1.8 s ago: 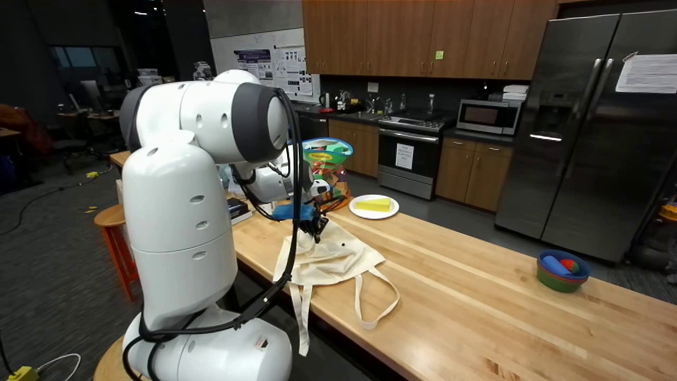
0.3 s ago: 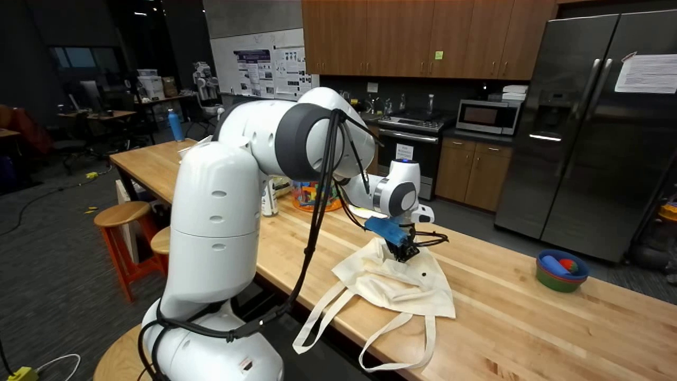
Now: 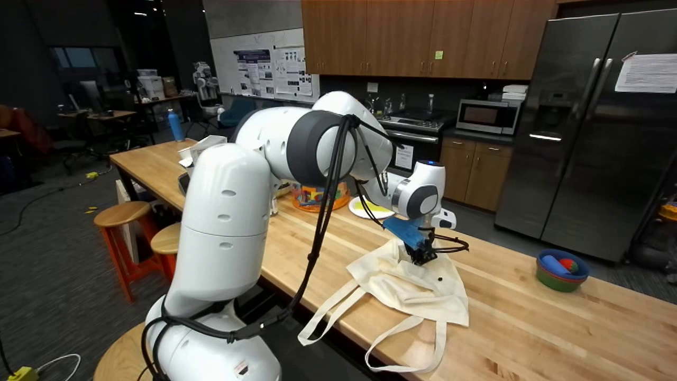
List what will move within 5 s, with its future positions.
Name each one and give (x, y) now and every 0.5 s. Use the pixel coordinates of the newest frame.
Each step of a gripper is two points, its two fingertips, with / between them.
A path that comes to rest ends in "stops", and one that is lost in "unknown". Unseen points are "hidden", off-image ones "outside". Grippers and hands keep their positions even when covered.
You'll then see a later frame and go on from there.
cream canvas tote bag: (406, 291) (419, 297) (421, 296) (396, 276) (374, 262) (359, 256) (346, 256) (334, 255) (343, 253) (362, 259) (380, 264)
gripper: (416, 271)/(416, 271) (429, 276)/(429, 275) (434, 278)/(433, 277) (401, 256)/(401, 256) (367, 237)/(367, 237) (341, 226)/(340, 226) (311, 225)/(310, 225) (303, 231)/(302, 231) (321, 227)/(321, 227) (349, 229)/(349, 229) (374, 233)/(373, 233)

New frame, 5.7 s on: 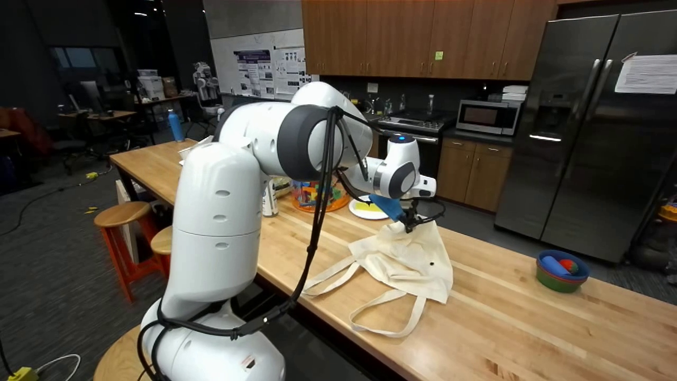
cream canvas tote bag: (403, 270) (421, 275) (450, 283) (451, 282) (428, 271) (401, 255) (380, 250) (379, 249) (395, 258) (413, 274) (416, 278)
gripper: (409, 232)/(408, 231) (436, 256)/(435, 256) (466, 270)/(466, 269) (471, 269)/(471, 269) (428, 239)/(428, 238) (384, 217)/(384, 216) (354, 213)/(354, 213) (356, 211)/(355, 211) (390, 221)/(389, 221) (411, 246)/(411, 245) (414, 254)/(414, 253)

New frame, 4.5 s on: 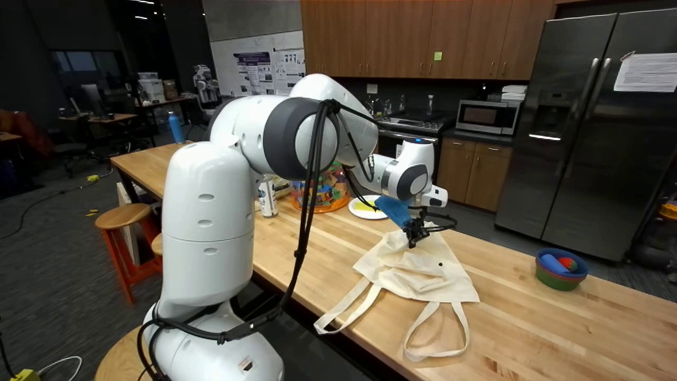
cream canvas tote bag: (415, 275) (416, 278) (422, 276) (439, 284) (447, 282) (437, 268) (415, 257) (400, 252) (380, 252) (366, 255) (359, 257)
gripper: (411, 247)/(411, 247) (414, 253)/(414, 253) (420, 247)/(420, 247) (443, 251)/(443, 251) (451, 236)/(451, 236) (427, 222)/(426, 222) (393, 217)/(392, 217) (373, 216)/(372, 216) (345, 221)/(344, 221) (321, 226)/(320, 226) (313, 239)/(312, 239)

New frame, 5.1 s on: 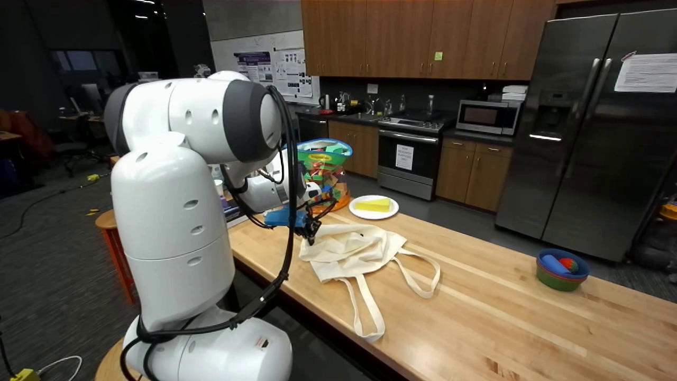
cream canvas tote bag: (358, 258) (372, 260) (387, 261) (411, 266) (429, 271) (425, 268) (414, 262) (403, 255) (385, 254) (366, 253) (349, 252)
gripper: (312, 243)/(312, 243) (321, 243)/(320, 243) (354, 237)/(353, 236) (383, 241)/(382, 240) (405, 251)/(404, 250) (412, 256)/(412, 255) (388, 238)/(388, 237) (365, 226)/(365, 226) (349, 225)/(349, 225) (330, 227)/(330, 227) (308, 232)/(307, 232)

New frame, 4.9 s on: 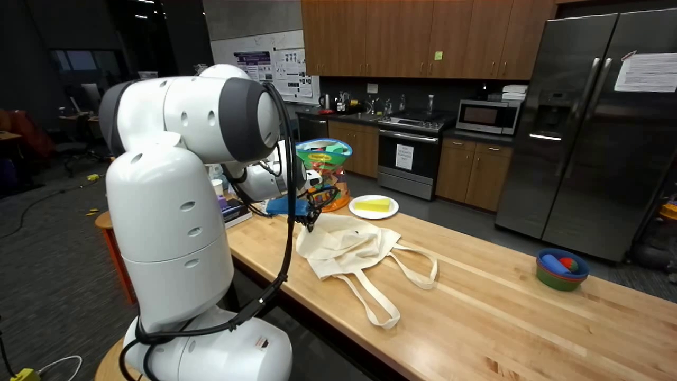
cream canvas tote bag: (350, 252) (344, 252) (340, 253) (353, 251) (372, 251) (383, 251) (387, 251) (386, 252) (379, 253) (363, 256) (347, 261)
gripper: (311, 231)/(310, 231) (297, 235)/(296, 235) (304, 229)/(303, 229) (325, 223)/(325, 222) (346, 218)/(346, 217) (360, 216)/(359, 216) (375, 218)/(375, 218) (371, 217)/(371, 217) (345, 220)/(344, 220) (325, 227)/(324, 227) (304, 239)/(303, 239)

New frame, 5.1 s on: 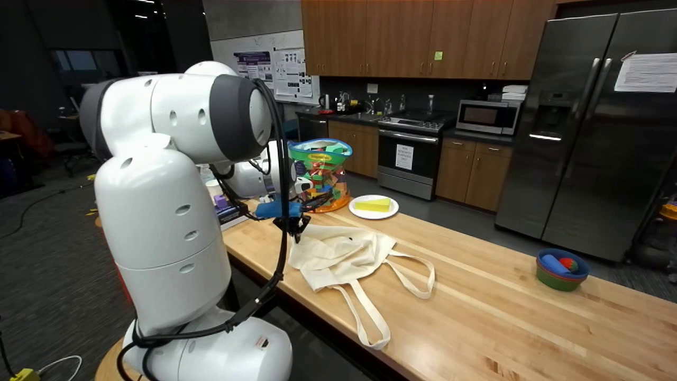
cream canvas tote bag: (343, 262) (323, 260) (312, 249) (314, 236) (330, 235) (353, 244) (367, 252) (375, 256) (382, 259) (391, 262) (400, 266)
gripper: (298, 242)/(297, 242) (281, 237)/(280, 237) (280, 212)/(279, 212) (295, 193)/(295, 193) (325, 190)/(325, 190) (358, 198)/(358, 198) (376, 207)/(376, 207) (395, 219)/(394, 218) (411, 229)/(411, 228) (426, 233)/(425, 233) (439, 239)/(439, 239)

